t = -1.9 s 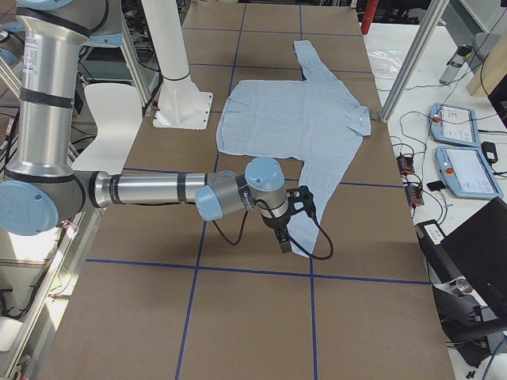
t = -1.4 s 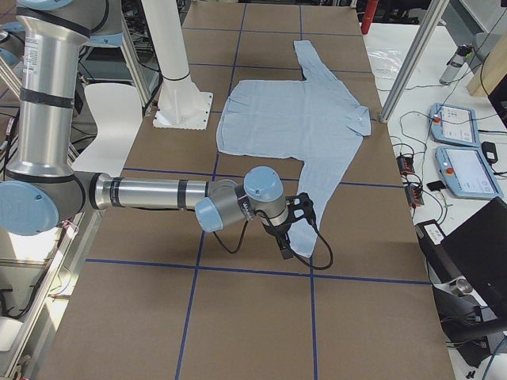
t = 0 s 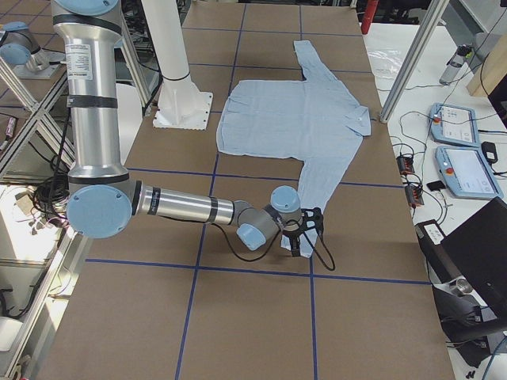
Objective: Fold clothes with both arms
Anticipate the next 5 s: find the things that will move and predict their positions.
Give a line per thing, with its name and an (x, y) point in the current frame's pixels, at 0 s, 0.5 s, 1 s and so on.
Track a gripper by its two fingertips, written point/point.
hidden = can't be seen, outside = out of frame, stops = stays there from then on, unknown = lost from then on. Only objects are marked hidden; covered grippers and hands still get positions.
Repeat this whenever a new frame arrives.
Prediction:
robot's right gripper: (295, 230)/(297, 252) (294, 233)/(295, 251) (292, 236)/(293, 252) (291, 240)/(291, 245) (296, 231)/(296, 231) (315, 186)/(315, 186) (315, 130)/(315, 131) (309, 103)/(309, 103) (304, 91)/(304, 91) (298, 91)/(299, 92) (297, 83)/(300, 93)

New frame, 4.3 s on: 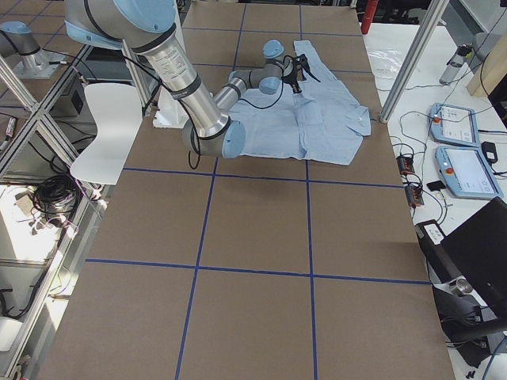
robot's left gripper: outside outside outside outside outside outside outside outside outside outside (298, 0)/(295, 6)
robot's right gripper: (299, 91)/(300, 91) (298, 85)/(300, 92) (302, 86)/(304, 99) (304, 100)/(306, 114) (301, 105)/(302, 119) (299, 104)/(301, 117) (297, 92)/(299, 103) (292, 79)/(295, 92) (309, 81)/(311, 93) (328, 103)/(334, 115) (329, 135)/(337, 152)

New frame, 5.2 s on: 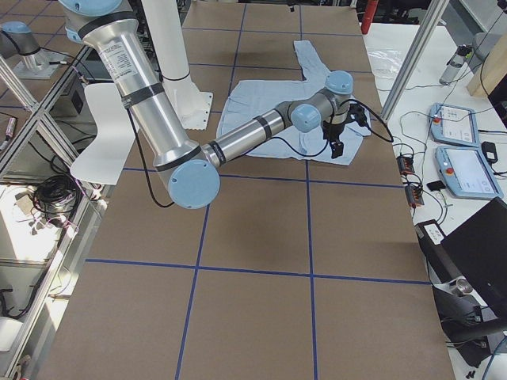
robot's left gripper: (294, 5)/(293, 11) (292, 17)/(292, 23) (294, 26)/(294, 32) (295, 35)/(295, 41) (295, 39)/(294, 44) (296, 41)/(296, 45) (296, 42)/(296, 46) (296, 43)/(296, 44) (302, 40)/(302, 41) (305, 51)/(305, 51) (300, 71)/(300, 71)
robot's right gripper: (326, 139)/(334, 157) (321, 147)/(329, 165) (317, 151)/(324, 170) stops

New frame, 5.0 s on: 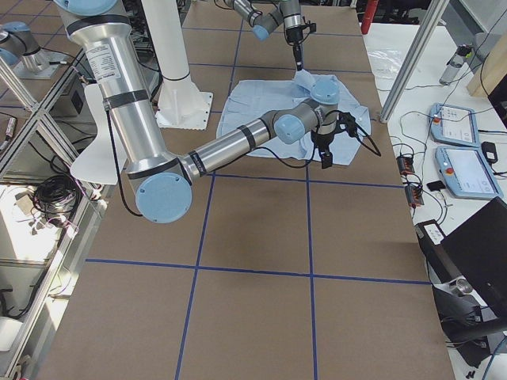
robot's left gripper: (300, 72)/(300, 72) (300, 88)/(300, 88) (293, 105)/(293, 105) (279, 122)/(279, 123) (272, 117)/(271, 122) (263, 92)/(260, 98) (255, 75)/(253, 81) (247, 75)/(245, 84) stops
robot's right gripper: (317, 148)/(324, 167) (317, 148)/(324, 167) (317, 146)/(324, 165) (317, 146)/(324, 165) (313, 140)/(317, 159) (284, 129)/(285, 147) (248, 120)/(246, 136) (234, 120)/(232, 135) stops

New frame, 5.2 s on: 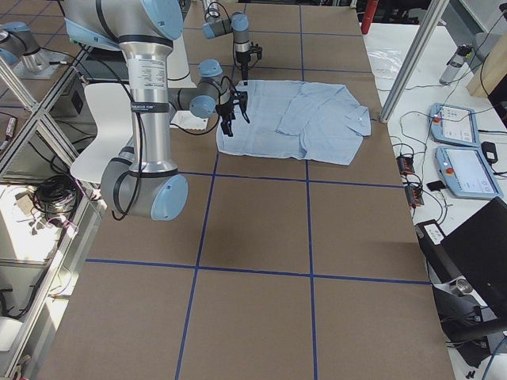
light blue shirt: (294, 120) (294, 120) (294, 120) (294, 120) (294, 120) (294, 120) (294, 120) (294, 120) (289, 117) (285, 115) (281, 115)
robot's left gripper: (247, 80)/(246, 86) (247, 82)/(246, 86) (246, 83)/(246, 83) (246, 83)/(246, 83) (246, 82)/(246, 82) (246, 81)/(246, 81) (245, 81)/(245, 81) (245, 81)/(245, 81) (241, 76)/(241, 76) (223, 62)/(223, 62) (225, 61)/(225, 61)
robot's right gripper: (234, 120)/(231, 136) (234, 120)/(231, 136) (233, 121)/(231, 136) (231, 125)/(229, 141) (228, 136)/(225, 151) (224, 145)/(223, 155) (223, 148)/(222, 156) (222, 152)/(222, 152) (221, 143)/(221, 143) (208, 117)/(208, 117) (220, 103)/(220, 103)

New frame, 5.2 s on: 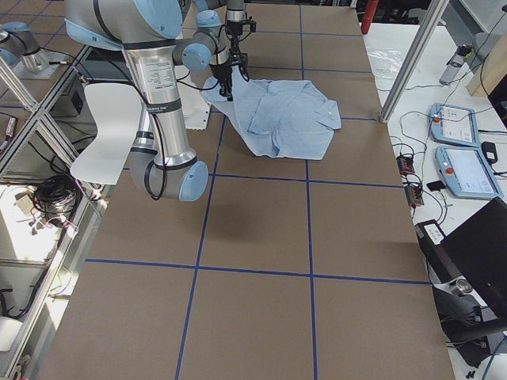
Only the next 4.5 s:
light blue shirt: (280, 115) (288, 118) (291, 118) (293, 118) stops
robot's left gripper: (234, 63)/(234, 63) (263, 62)/(263, 62) (285, 65)/(285, 65) (298, 75)/(298, 75) (306, 77)/(306, 77) (308, 76)/(308, 76) (304, 75)/(304, 77) (290, 71)/(289, 78) (274, 76)/(272, 83) (267, 81)/(265, 87)
robot's right gripper: (230, 101)/(230, 101) (266, 101)/(266, 101) (297, 110)/(297, 110) (308, 126)/(308, 126) (313, 133)/(313, 133) (315, 138)/(315, 138) (314, 138)/(314, 145) (310, 129)/(310, 144) stops

